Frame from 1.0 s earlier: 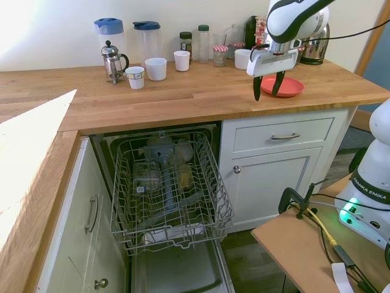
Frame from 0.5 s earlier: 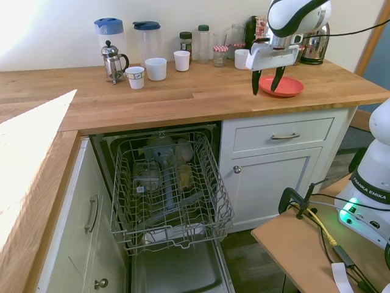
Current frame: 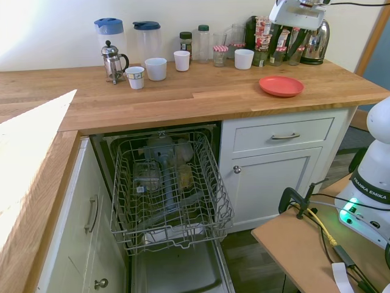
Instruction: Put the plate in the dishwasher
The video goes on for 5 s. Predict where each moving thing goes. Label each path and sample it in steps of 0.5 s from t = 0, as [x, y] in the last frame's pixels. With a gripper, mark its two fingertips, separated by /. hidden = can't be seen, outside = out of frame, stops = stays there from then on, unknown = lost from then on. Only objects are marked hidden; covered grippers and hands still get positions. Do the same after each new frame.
red plate: [282, 86] [282, 86] [282, 86] [282, 86] [281, 86] [281, 86] [278, 86] [276, 85] [274, 84] [257, 85] [230, 136]
gripper: [290, 54]/[273, 53] [312, 44]/[295, 40] [317, 58]/[303, 54] [310, 76]/[297, 70] [304, 86]/[292, 79] [301, 87]/[289, 80] [296, 87]/[289, 82] [291, 87]/[289, 86] [290, 84]/[290, 84] [275, 79]/[275, 79] [244, 116]/[244, 116]

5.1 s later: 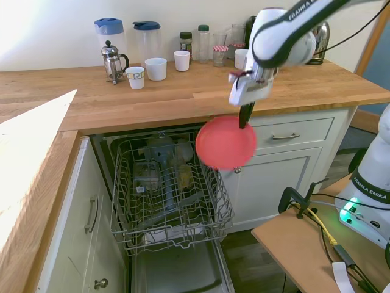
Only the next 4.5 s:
red plate: [226, 143] [198, 178] [170, 213] [138, 166] [160, 135] [169, 169] [158, 186] [158, 192] [158, 200] [156, 202]
gripper: [242, 127]/[242, 127] [213, 188]/[213, 188] [192, 182]/[192, 182] [157, 139]/[157, 139] [181, 110]/[181, 110] [188, 148]/[188, 148] [177, 166]/[177, 166] [179, 178]/[179, 178] [187, 190]/[187, 190] [200, 185]/[195, 190]

